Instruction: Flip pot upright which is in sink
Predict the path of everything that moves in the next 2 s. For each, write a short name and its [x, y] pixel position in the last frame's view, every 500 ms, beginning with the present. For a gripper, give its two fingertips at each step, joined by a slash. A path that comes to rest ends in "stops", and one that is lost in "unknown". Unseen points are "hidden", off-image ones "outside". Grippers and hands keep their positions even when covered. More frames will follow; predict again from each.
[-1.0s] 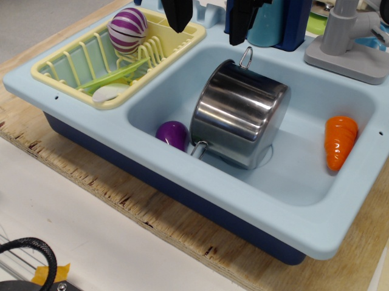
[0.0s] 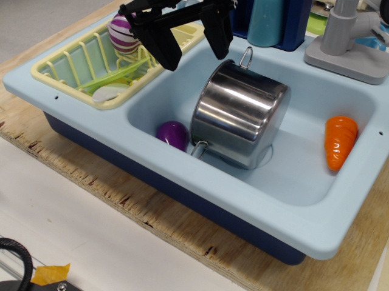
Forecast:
steel pot: [239, 113] [241, 113] [244, 112] [254, 112] [252, 99]
black gripper: [173, 70]/[221, 59] [202, 86]/[250, 70] [230, 101]/[280, 84] [276, 102]/[290, 97] [283, 104]/[292, 101]

